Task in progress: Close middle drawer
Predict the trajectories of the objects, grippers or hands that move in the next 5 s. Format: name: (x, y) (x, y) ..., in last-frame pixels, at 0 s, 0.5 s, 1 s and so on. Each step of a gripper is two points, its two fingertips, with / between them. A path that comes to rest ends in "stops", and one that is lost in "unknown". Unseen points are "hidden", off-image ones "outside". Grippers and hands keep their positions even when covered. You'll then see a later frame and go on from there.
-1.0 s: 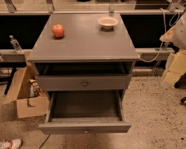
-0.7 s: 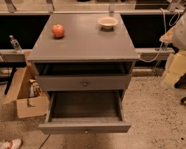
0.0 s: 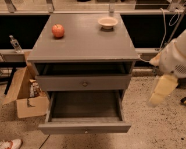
robot gripper: (151, 105)/(150, 62) (135, 121)/(138, 81) (134, 127)/(138, 86) (129, 130)/(132, 101) (123, 134)/(127, 115) (120, 136)/(122, 126) (119, 136)/(120, 130) (118, 136)/(119, 131) (117, 136)/(118, 131) (114, 135)/(115, 131) (112, 132)/(113, 129)

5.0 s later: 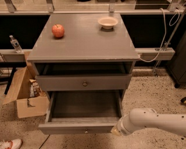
gray wooden drawer: (85, 112) (85, 112) (85, 111) (85, 110) (85, 109) (85, 107) (85, 105) (85, 103) (85, 100) (86, 97) (86, 95)
robot gripper: (112, 132)/(113, 129) (111, 131)/(112, 129) (110, 130)/(111, 128) (110, 130)/(110, 127) (109, 129)/(110, 127) (108, 126)/(108, 124) (106, 121)/(106, 119) (104, 118)/(105, 116) (103, 113)/(104, 111) (103, 109)/(104, 106) (103, 106)/(103, 104)

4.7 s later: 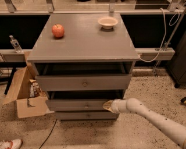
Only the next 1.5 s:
robot gripper: (103, 107)/(103, 105) (103, 106)/(103, 103) (103, 104)/(103, 102) (103, 103)/(103, 101)

